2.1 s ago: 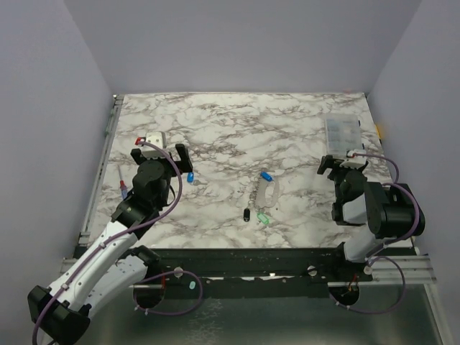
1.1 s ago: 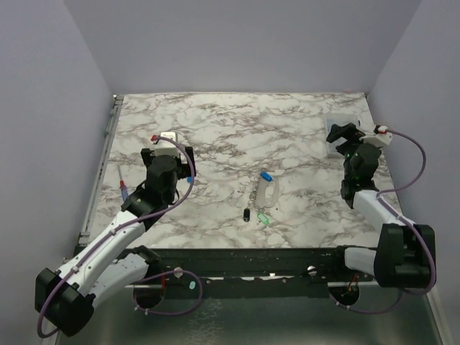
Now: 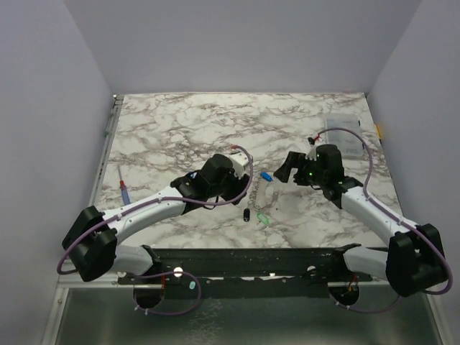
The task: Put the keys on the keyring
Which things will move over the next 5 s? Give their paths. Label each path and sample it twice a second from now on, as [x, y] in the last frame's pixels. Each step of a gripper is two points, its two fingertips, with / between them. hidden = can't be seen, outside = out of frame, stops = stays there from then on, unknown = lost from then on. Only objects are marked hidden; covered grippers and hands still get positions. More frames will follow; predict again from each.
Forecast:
metal keyring plate: [266, 193] [266, 193] [266, 193] [266, 193] [264, 193] [262, 193] [259, 193] [256, 193] [253, 194] [254, 190] [254, 190]
blue-tagged key: [266, 176] hidden hidden hidden hidden hidden hidden hidden hidden hidden [257, 176]
green-tagged key: [263, 218] [263, 218] [263, 218] [263, 218] [263, 218] [261, 217] [258, 216] [257, 216] [256, 215] [248, 202] [250, 196]
robot's left gripper: [235, 185]/[245, 193] [199, 158]/[208, 162] [193, 157]/[204, 162] [193, 157]/[204, 161] [192, 157]/[204, 161] [192, 157]/[203, 161] [192, 157]/[203, 161] [191, 157]/[203, 161] [191, 157]/[203, 162] [192, 156]/[207, 162] [205, 159]/[219, 170]
robot's right gripper: [275, 173]/[293, 176] [256, 185]/[271, 182] [248, 197]/[257, 195] [250, 199]/[257, 197] [249, 199]/[254, 197] [249, 197]/[254, 196] [250, 197]/[251, 196] [250, 198]/[250, 198] [251, 197]/[251, 197] [253, 185]/[253, 185] [253, 179]/[253, 179]

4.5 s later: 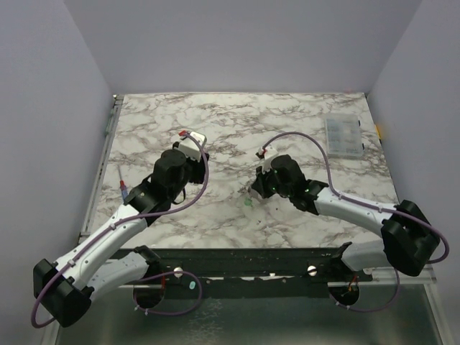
metal keyring plate: [254, 190] [254, 190] [242, 201] [239, 203] stops
blue-tagged key: hidden [257, 176] [244, 177] hidden hidden hidden hidden hidden hidden hidden hidden
green-tagged key: [248, 202] [250, 196] hidden hidden hidden [241, 214] hidden hidden hidden hidden hidden
robot's left gripper: [192, 156]/[206, 162] [204, 159]/[219, 169] [212, 161]/[225, 174] [184, 150]/[203, 157] [166, 147]/[187, 151] stops
robot's right gripper: [253, 185]/[253, 185] [253, 179]/[253, 179] [252, 178]/[252, 178] [230, 198]/[238, 192] [222, 200]/[230, 192] [229, 195]/[237, 189] [236, 193]/[242, 188] [238, 194]/[243, 189] [236, 194]/[241, 189] [234, 192]/[239, 186] [232, 190]/[236, 185]

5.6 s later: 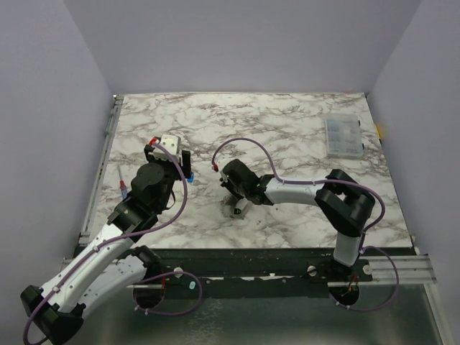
metal keyring plate: [236, 202] [237, 202] [237, 203] [237, 203] [237, 203] [236, 204] [237, 206] [238, 204] [233, 190] [234, 190] [226, 204]
blue-tagged key: hidden hidden hidden hidden hidden hidden hidden [239, 185] [232, 185] [233, 185] [213, 198]
green-tagged key: hidden hidden hidden hidden hidden [235, 212] [236, 214] [232, 219] [237, 211] [229, 211] [232, 225]
robot's left gripper: [168, 148]/[188, 152] [168, 148]/[188, 152] [168, 148]/[188, 152] [168, 148]/[188, 152] [168, 148]/[189, 152] [168, 148]/[189, 152] [169, 148]/[190, 152] [180, 150]/[199, 157] [204, 158]/[219, 170] [218, 167]/[229, 182] [222, 171]/[229, 182]
robot's right gripper: [233, 188]/[235, 186] [230, 187]/[236, 182] [231, 188]/[237, 184] [232, 191]/[237, 188] [232, 191]/[236, 189] [233, 189]/[233, 189] [238, 192]/[238, 192] [240, 187]/[240, 187] [236, 181]/[236, 181] [238, 180]/[238, 180] [234, 189]/[234, 189]

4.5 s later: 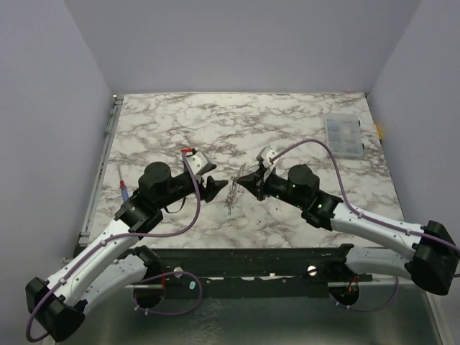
metal keyring plate: [235, 189] [227, 203] [221, 213] [221, 213] [221, 213] [222, 214] [224, 215] [224, 215] [224, 215] hidden hidden
blue-tagged key: [234, 184] [214, 197] [203, 208] [201, 208] [201, 208] [201, 209] [201, 211] [201, 211] [201, 211] hidden hidden
green-tagged key: [229, 211] [231, 224] [230, 231] [230, 231] [230, 231] [231, 233] stops
robot's left gripper: [217, 166]/[228, 181] [222, 171]/[229, 182] [212, 163]/[223, 174] [154, 151]/[176, 151] [148, 151]/[171, 150] [148, 151]/[170, 150] [147, 151]/[170, 150] [148, 151]/[170, 150] [180, 166]/[199, 168] [217, 213]/[230, 219] [230, 218]/[236, 223]
robot's right gripper: [238, 179]/[238, 179] [234, 188]/[234, 188] [230, 184]/[231, 181] [214, 206]/[224, 196] [205, 211]/[216, 201] [211, 212]/[220, 205] [210, 210]/[217, 204] [207, 219]/[213, 213] [220, 220]/[235, 210] [254, 189]/[272, 189] [264, 187]/[281, 188]

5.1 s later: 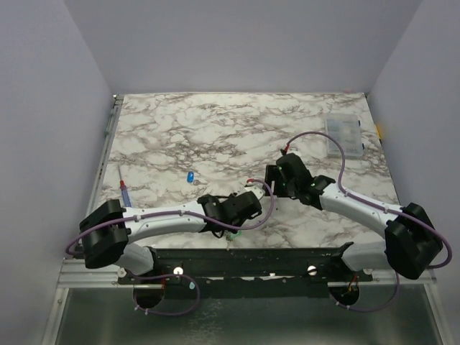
metal keyring plate: hidden hidden [225, 214] [225, 214] [225, 214] [226, 213] [229, 208] [232, 196] [237, 198] [243, 211] [243, 211]
blue-tagged key: hidden hidden hidden hidden hidden hidden [203, 206] hidden [222, 194] [225, 196] hidden
green-tagged key: [234, 234] [234, 234] [234, 234] [234, 234] [233, 234] [233, 234] [235, 228] [239, 208] [249, 207] [262, 218] [262, 218]
robot's left gripper: [230, 218]/[236, 223] [218, 222]/[223, 226] [221, 219]/[226, 222] [219, 220]/[223, 223] [217, 223]/[221, 226] [218, 224]/[218, 224] [225, 211]/[225, 211] [233, 191]/[233, 191] [237, 176]/[237, 176] [234, 183]/[237, 184] [235, 217]/[244, 222]
robot's right gripper: [263, 188]/[281, 188] [262, 187]/[279, 187] [261, 188]/[279, 187] [261, 188]/[279, 187] [261, 189]/[278, 188] [261, 189]/[278, 188] [262, 180]/[280, 179] [261, 170]/[279, 168] [247, 180]/[260, 174] [257, 184]/[274, 183] [281, 169]/[303, 176]

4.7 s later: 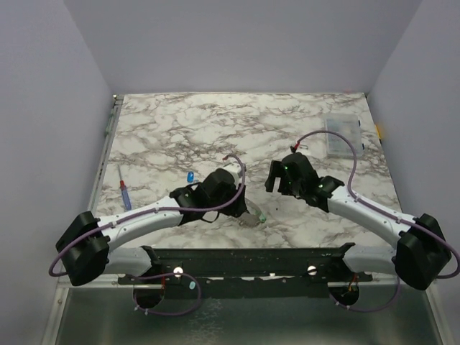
robot's left gripper: [237, 204]/[246, 207] [237, 219]/[241, 221] [233, 216]/[238, 216] [225, 220]/[234, 221] [228, 217]/[234, 218] [231, 218]/[237, 218] [230, 218]/[235, 218] [227, 209]/[235, 209] [222, 203]/[231, 207] [216, 204]/[225, 206] [221, 203]/[229, 205]
robot's right gripper: [267, 182]/[289, 186] [281, 168]/[302, 176] [278, 170]/[300, 177] stops

